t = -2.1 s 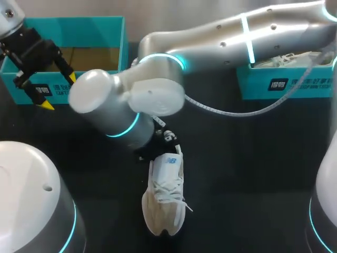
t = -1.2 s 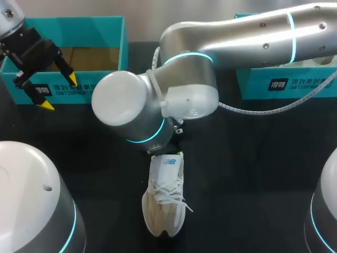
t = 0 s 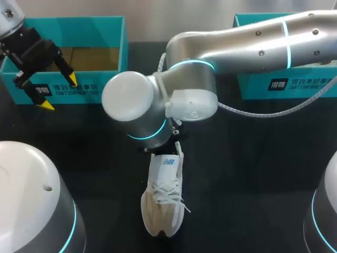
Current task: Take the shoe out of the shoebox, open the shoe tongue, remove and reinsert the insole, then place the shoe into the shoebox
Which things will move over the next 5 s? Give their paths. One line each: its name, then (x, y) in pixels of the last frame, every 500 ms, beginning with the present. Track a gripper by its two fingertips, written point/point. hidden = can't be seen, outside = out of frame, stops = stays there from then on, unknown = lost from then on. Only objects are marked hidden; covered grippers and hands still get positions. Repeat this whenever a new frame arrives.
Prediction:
robot's right gripper: (170, 156)/(170, 156) (167, 157)/(167, 157) (164, 161)/(167, 160) (152, 164)/(177, 157) (151, 165)/(179, 159) (150, 156)/(179, 147) (148, 148)/(162, 145) (156, 155)/(162, 154) (156, 164)/(163, 163) (149, 170)/(170, 165) (146, 170)/(173, 161)

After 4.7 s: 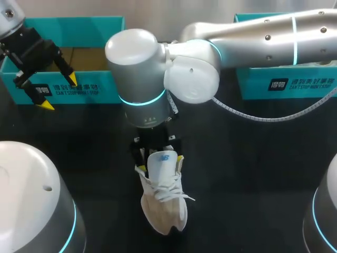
robot's right gripper: (147, 172)/(174, 164) (142, 170)/(170, 160) (144, 172)/(171, 160) (143, 172)/(169, 159) (144, 175)/(171, 162) (144, 175)/(171, 163) (147, 178)/(176, 167) (151, 182)/(181, 172) (153, 186)/(185, 176) (157, 192)/(183, 184) (162, 197)/(178, 191)

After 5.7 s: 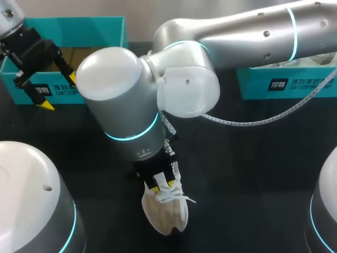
robot's right gripper: (159, 192)/(168, 189) (161, 185)/(165, 184) (161, 180)/(167, 178) (157, 177)/(164, 175) (158, 172)/(166, 170) (157, 173)/(166, 171) (157, 161)/(172, 151) (154, 151)/(171, 125) (158, 145)/(166, 116) (154, 143)/(153, 115) (156, 146)/(152, 121)

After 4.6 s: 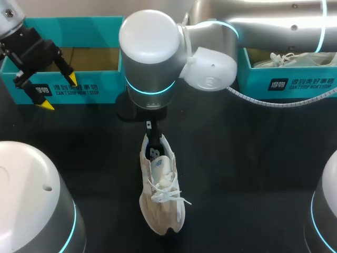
white and beige sneaker: (161, 188) (161, 188) (161, 187) (161, 184) (165, 172) (175, 144) (187, 137) (212, 111) (237, 86) (260, 57) (285, 21)
robot's right gripper: (154, 143)/(152, 116) (156, 148)/(151, 124) (156, 151)/(152, 128) (155, 147)/(153, 138) (156, 138)/(155, 134) (172, 102)/(171, 97) (181, 93)/(181, 88) (206, 64)/(205, 59) (234, 38)/(233, 33) (249, 23)/(248, 19) outside

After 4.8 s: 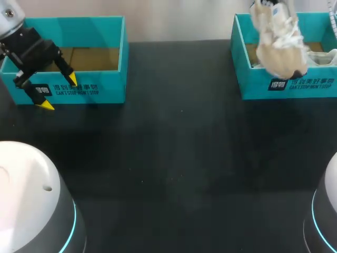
white and beige sneaker: (280, 30) (293, 8) (299, 6) (305, 5) (303, 3) (297, 2) (292, 1) (291, 0) (292, 1) (291, 4) (294, 11)

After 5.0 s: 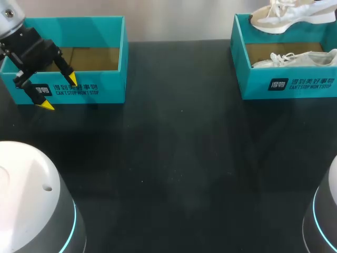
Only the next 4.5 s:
white and beige sneaker: (294, 11) (291, 21) (287, 28) (286, 30) (286, 34) (286, 39) (286, 43) stops
robot's right gripper: outside (333, 15)/outside (328, 25)/(333, 24) (325, 28)/(329, 26) (323, 31)/(327, 30) (323, 37)/(327, 36) (321, 43)/(325, 41) (320, 45)/(324, 44) (319, 48)/(323, 47) (315, 47)/(329, 44)

